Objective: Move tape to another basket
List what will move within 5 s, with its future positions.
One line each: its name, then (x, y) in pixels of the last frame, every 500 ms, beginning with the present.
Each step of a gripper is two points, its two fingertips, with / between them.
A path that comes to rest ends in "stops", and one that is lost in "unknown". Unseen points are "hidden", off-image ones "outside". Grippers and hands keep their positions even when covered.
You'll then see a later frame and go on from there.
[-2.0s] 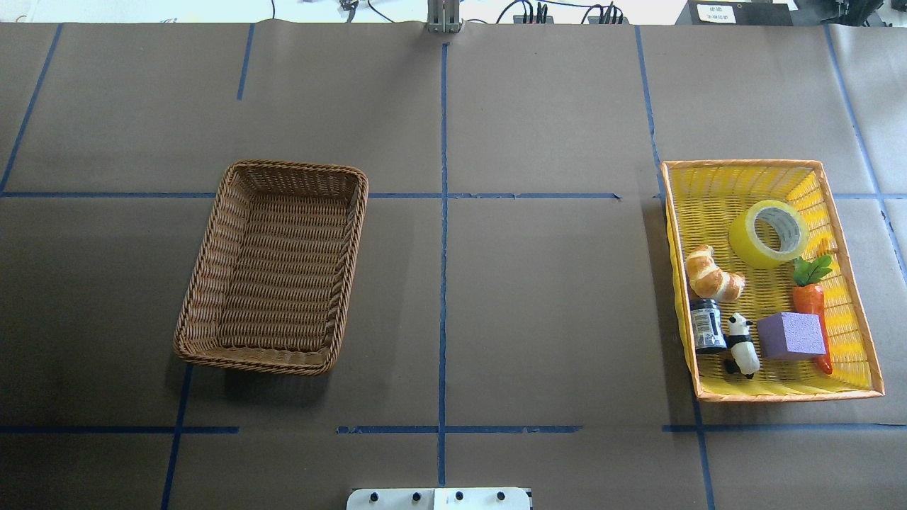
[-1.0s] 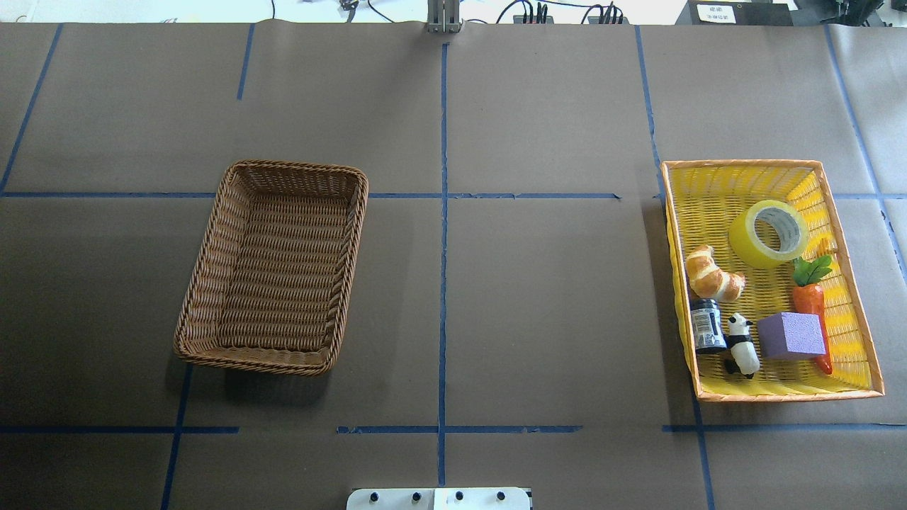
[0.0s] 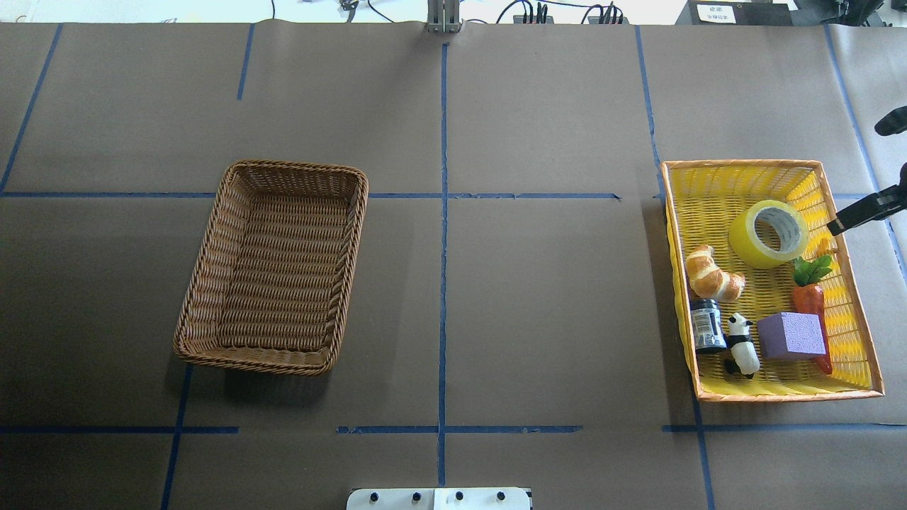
yellow tape roll: (768, 234) (768, 234) (768, 234) (768, 234) (759, 228) (682, 171) (606, 176) (530, 188) (494, 202) (482, 216) (472, 235)
robot's left gripper: outside outside outside outside outside outside (67, 146)/(105, 117) (236, 180)/(270, 142) (375, 224)/(382, 157) (412, 232)/(406, 155) (429, 235)/(421, 154)
robot's right gripper: (832, 230)/(874, 215) (793, 227)/(831, 209) (779, 229)/(814, 212) (776, 229)/(789, 222) (757, 201)/(765, 198) (682, 171)/(691, 173) (584, 181)/(593, 187) (516, 215)/(522, 223) (497, 229)/(502, 238) (486, 245)/(489, 255) (478, 269)/(482, 279)

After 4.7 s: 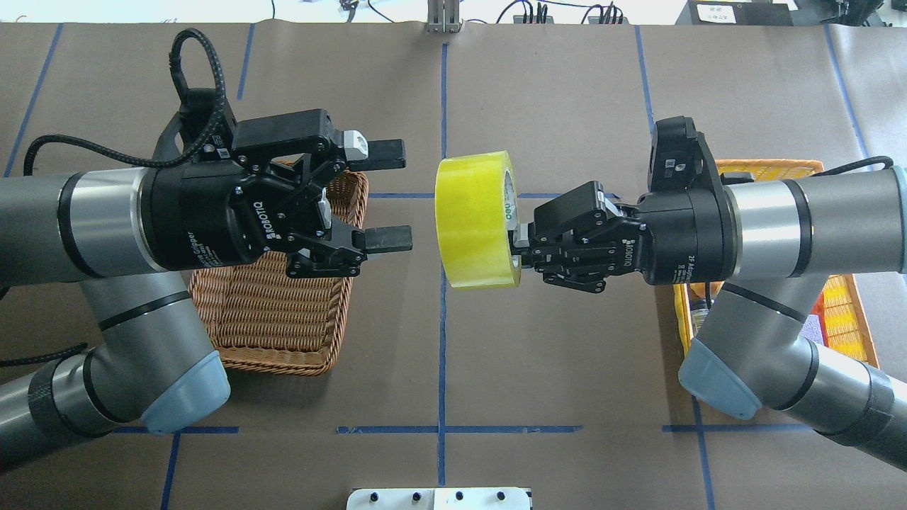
yellow tape roll: (478, 221) (469, 242) (460, 262) (454, 272) (444, 272) (401, 250) (344, 224) (303, 237) (271, 262) (274, 279) (272, 278)
robot's left gripper: (418, 232)/(411, 153) (436, 241)/(428, 161) (450, 256)/(444, 180) (469, 251)/(468, 211) (466, 232)/(466, 232) (420, 208)/(420, 208) (366, 197)/(366, 197) (323, 203)/(323, 203) (303, 248)/(303, 248) (306, 267)/(306, 267) (304, 268)/(306, 267)
robot's right gripper: (484, 254)/(487, 264) (476, 275)/(480, 284) (468, 286)/(471, 296) (463, 295)/(467, 305) (470, 276)/(484, 316) (549, 272)/(555, 314) (651, 190)/(666, 232) (737, 163)/(771, 188) (745, 180)/(788, 193) (733, 177)/(777, 190) (728, 177)/(773, 189)

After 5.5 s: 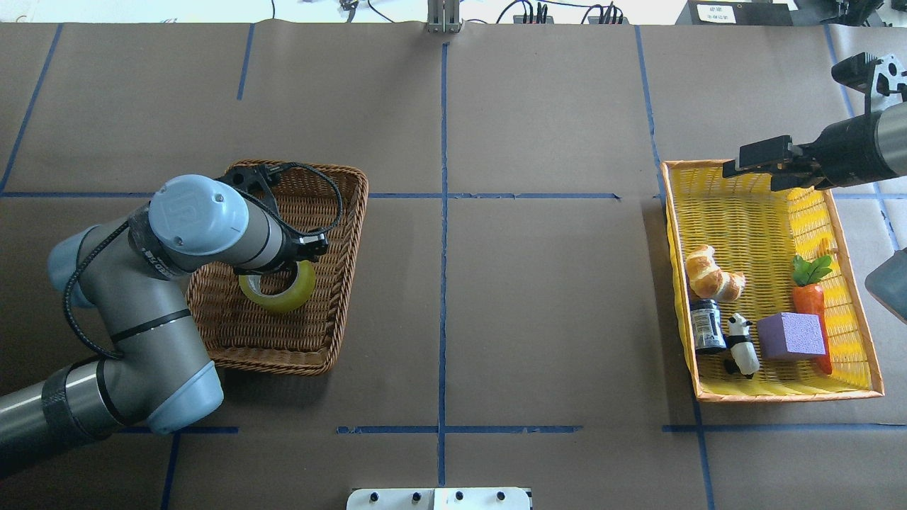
robot's left gripper: (282, 248)/(306, 240) (160, 157)/(216, 140) outside outside outside outside outside outside outside stops
robot's right gripper: (724, 169)/(768, 181) (782, 140)/(831, 149) outside outside outside outside outside outside outside outside outside

